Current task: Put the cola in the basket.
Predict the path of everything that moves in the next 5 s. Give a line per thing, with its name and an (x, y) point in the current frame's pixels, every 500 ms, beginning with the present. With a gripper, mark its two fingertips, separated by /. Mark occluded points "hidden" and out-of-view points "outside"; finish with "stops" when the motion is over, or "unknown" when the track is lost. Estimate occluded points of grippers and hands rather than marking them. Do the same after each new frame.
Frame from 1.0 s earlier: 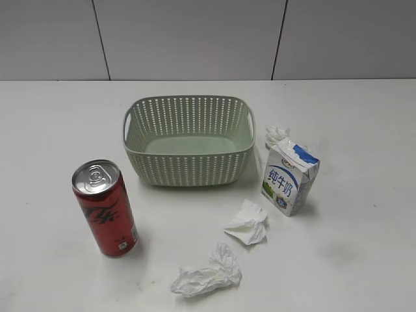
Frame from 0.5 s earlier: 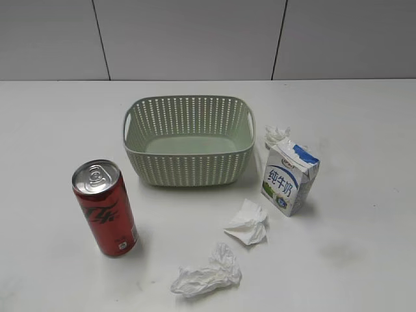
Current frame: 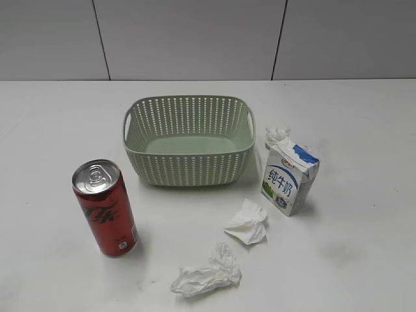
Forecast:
red cola can: (105, 208) (105, 208) (105, 208) (105, 208) (105, 208) (105, 208) (105, 208) (107, 210) (83, 200) (103, 110) (143, 83)
robot's left gripper: outside outside outside outside/(4, 156) (67, 144)/(96, 176) (81, 164)/(111, 195) (92, 180)/(120, 209) (98, 190)/(122, 214) (75, 178)/(97, 206) (96, 70)/(125, 92) (127, 46)/(155, 64)

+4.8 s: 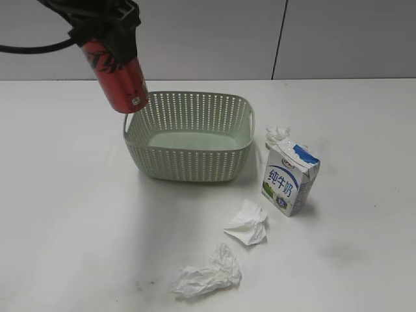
red cola can: (114, 70) (175, 98) (177, 116) (180, 122) stops
robot's left gripper: (95, 36)/(126, 58) (164, 70)/(190, 85) (166, 101)/(186, 119) (173, 108)/(196, 124) (167, 83)/(197, 99) (91, 26)/(125, 34) outside outside outside outside outside

